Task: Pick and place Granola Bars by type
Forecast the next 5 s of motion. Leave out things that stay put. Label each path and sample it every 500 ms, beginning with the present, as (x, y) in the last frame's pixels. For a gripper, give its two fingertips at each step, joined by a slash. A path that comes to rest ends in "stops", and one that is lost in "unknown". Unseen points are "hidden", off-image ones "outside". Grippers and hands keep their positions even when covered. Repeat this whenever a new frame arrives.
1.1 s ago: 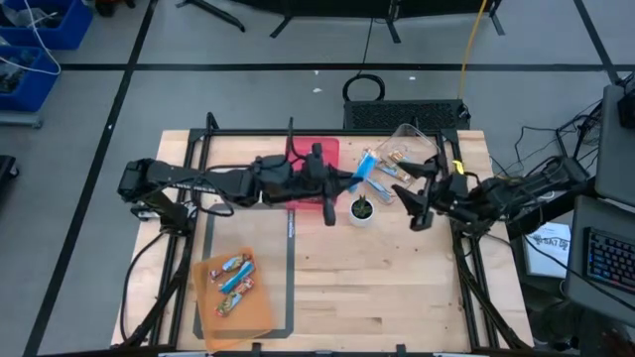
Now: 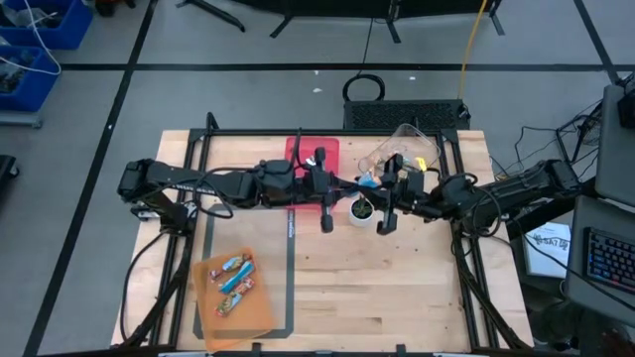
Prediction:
blue granola bar: (367, 180) (371, 178) (383, 169) (383, 154) (384, 157) (385, 160) (386, 164) (384, 172) (383, 177) stops
robot's left gripper: (362, 184)/(362, 185) (361, 177)/(363, 188) (358, 159)/(363, 184) (291, 144)/(296, 168) (249, 141)/(255, 161) (248, 138)/(254, 159) (248, 138)/(254, 159) (248, 138)/(254, 158) (249, 140)/(255, 160) (255, 162)/(254, 184) (260, 175)/(256, 197)
robot's right gripper: (357, 180)/(358, 177) (366, 173)/(366, 172) (382, 160)/(383, 159) (380, 145)/(381, 144) (381, 144)/(382, 143) (381, 153)/(382, 152) (384, 160)/(385, 159) (381, 171)/(381, 171) (380, 170)/(383, 166) (381, 162)/(386, 155) (389, 179)/(390, 169)

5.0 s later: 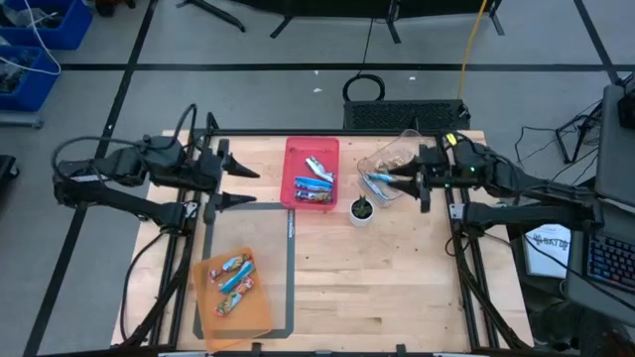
robot's left gripper: (260, 175)/(256, 197) (261, 193)/(255, 213) (251, 205)/(244, 225) (245, 209)/(238, 228) (246, 214)/(240, 232) (244, 218)/(238, 235) (244, 218)/(237, 236) (241, 216)/(235, 234) (244, 216)/(238, 234) stops
robot's right gripper: (389, 179)/(390, 169) (392, 203)/(390, 193) (401, 218)/(397, 207) (404, 224)/(400, 214) (406, 230)/(401, 220) (405, 235)/(401, 225) (403, 234)/(400, 224) (407, 229)/(404, 218) (406, 231)/(403, 220) (402, 218)/(402, 208) (402, 217)/(402, 208)

